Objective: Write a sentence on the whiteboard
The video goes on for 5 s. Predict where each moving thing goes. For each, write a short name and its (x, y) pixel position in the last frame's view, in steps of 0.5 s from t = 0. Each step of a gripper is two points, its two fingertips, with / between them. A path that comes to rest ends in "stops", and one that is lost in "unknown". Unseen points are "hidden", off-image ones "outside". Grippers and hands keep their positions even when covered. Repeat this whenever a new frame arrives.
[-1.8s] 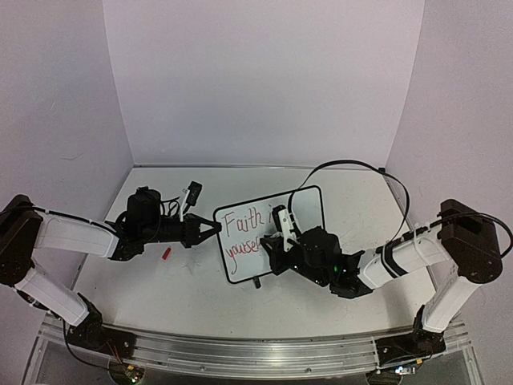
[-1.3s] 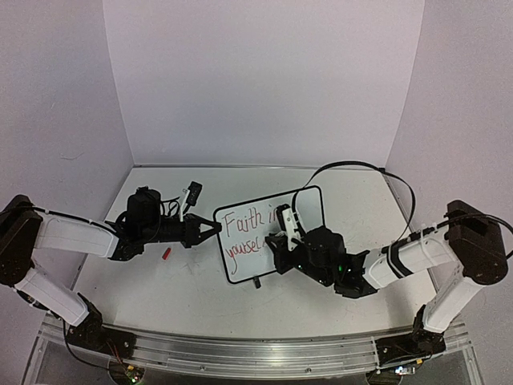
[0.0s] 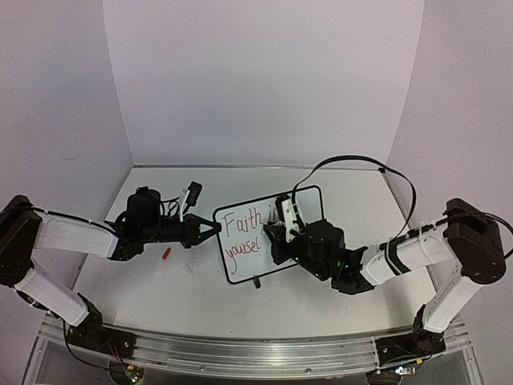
red whiteboard marker: (277, 224) (276, 228) (275, 237) (274, 238) (274, 234) (274, 232) (278, 231) (288, 225) (287, 225) (284, 233) (284, 234)
robot's right gripper: (266, 226)/(269, 224) (265, 229)/(268, 228) (264, 240)/(267, 239) (261, 250)/(263, 249) (266, 233)/(269, 231) (264, 233)/(267, 231) (265, 234)/(267, 233) (290, 213)/(293, 211) (275, 227)/(277, 225) (272, 236)/(275, 234) (272, 238)/(274, 236)

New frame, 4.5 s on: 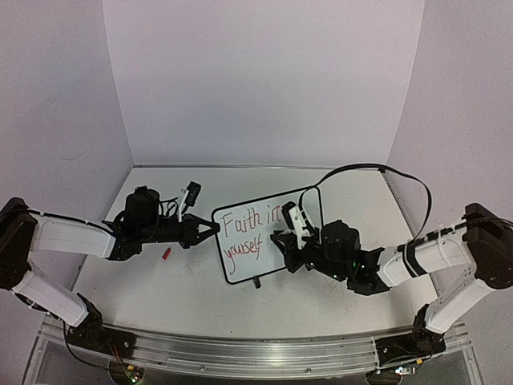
robot's right gripper: (272, 236)/(275, 234) (272, 238)/(274, 236) (272, 238)/(275, 236) (278, 235)/(280, 234) (275, 233)/(277, 231) (273, 231)/(276, 230) (274, 234)/(276, 233) (274, 237)/(277, 235) (274, 237)/(277, 236) (277, 233)/(280, 232) (280, 226)/(283, 225)

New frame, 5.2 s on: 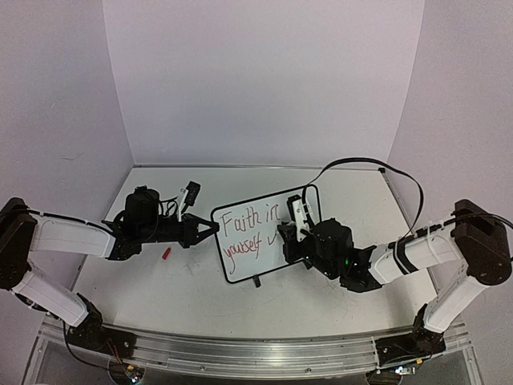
red whiteboard marker: (291, 224) (292, 223) (293, 229) (294, 228) (296, 221) (302, 218) (298, 218) (299, 216) (300, 216) (299, 218) (298, 221)
robot's right gripper: (280, 226)/(283, 224) (281, 226)/(283, 225) (282, 232)/(285, 231) (282, 232)/(285, 231) (285, 224)/(288, 223) (291, 219)/(293, 218) (286, 219)/(289, 218) (286, 219)/(289, 218) (288, 219)/(291, 218) (287, 223)/(290, 222) (287, 224)/(290, 223)

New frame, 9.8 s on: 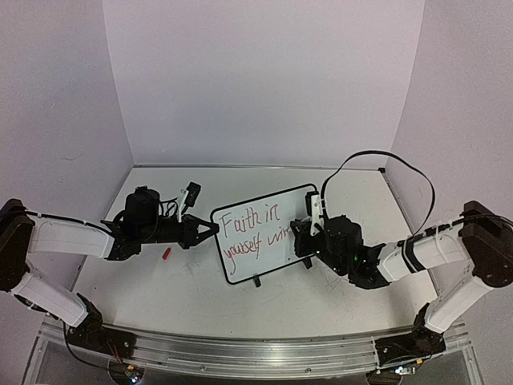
red whiteboard marker: (304, 220) (304, 225) (310, 217) (309, 216) (307, 218) (305, 219) (308, 221) (306, 224) (316, 220) (314, 221) (330, 213)
robot's right gripper: (293, 223)/(296, 222) (293, 228)/(296, 228) (299, 220)/(302, 219) (299, 218)/(302, 217) (298, 218)/(300, 218) (295, 222)/(298, 221) (300, 223)/(303, 223) (296, 227)/(299, 227) (306, 222)/(309, 221) stops

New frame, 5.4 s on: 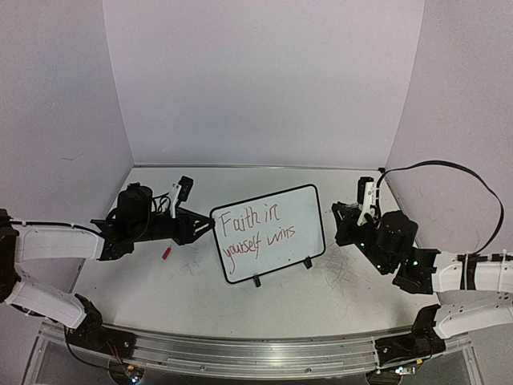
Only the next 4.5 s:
red whiteboard marker: (345, 205) (340, 202) (340, 200) (338, 188) (329, 178) (295, 178) (283, 190) (280, 194) stops
red marker cap: (167, 253) (167, 253) hidden hidden hidden (240, 212) (247, 222) stops
robot's left gripper: (207, 219)/(214, 223) (161, 228)/(182, 224) (155, 257)/(170, 259) (165, 253)/(167, 254) (173, 201)/(175, 201) (238, 222)/(240, 225) (244, 222)/(246, 225) stops
robot's right gripper: (334, 206)/(337, 205) (325, 200)/(328, 200) (325, 199)/(328, 198) (324, 203)/(327, 202) (316, 174)/(319, 173) (279, 182)/(280, 180) (264, 200)/(265, 198) stops

